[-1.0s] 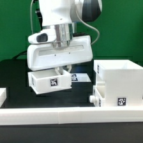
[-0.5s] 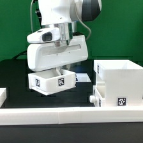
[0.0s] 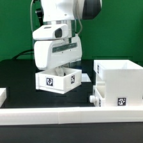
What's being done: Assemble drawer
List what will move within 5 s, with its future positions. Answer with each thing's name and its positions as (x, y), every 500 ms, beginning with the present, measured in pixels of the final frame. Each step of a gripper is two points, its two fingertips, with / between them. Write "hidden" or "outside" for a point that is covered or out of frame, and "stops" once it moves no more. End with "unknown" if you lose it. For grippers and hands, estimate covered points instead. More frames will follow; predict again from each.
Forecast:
white drawer with knob: (59, 80) (67, 79) (71, 80) (72, 82) (75, 83) (83, 84) (84, 84) (87, 85) (87, 85) (86, 85) (85, 86)
gripper: (63, 79)/(63, 78) (63, 78)/(63, 78) (66, 78)/(66, 77) (66, 79)/(66, 79) (67, 81)/(67, 80) (73, 82)/(72, 81) (74, 83)/(74, 82) (78, 83)/(78, 82) (80, 83)/(80, 82) (78, 83)/(78, 83) (74, 84)/(73, 84)

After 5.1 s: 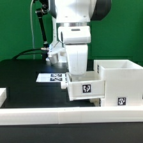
white drawer with knob: (85, 86) (88, 85) (91, 85) (92, 85) (92, 85) (92, 85) (92, 85) (93, 85) (95, 85) (108, 84) (117, 84)
gripper: (74, 84)/(74, 84) (79, 84)/(79, 83) (82, 83)/(82, 83) (84, 83)/(83, 80) (82, 71)/(80, 66) (67, 73)/(66, 67) (59, 80)/(58, 73) (65, 90)/(64, 81) (70, 91)/(68, 82) (87, 90)/(83, 81) (96, 90)/(91, 82)

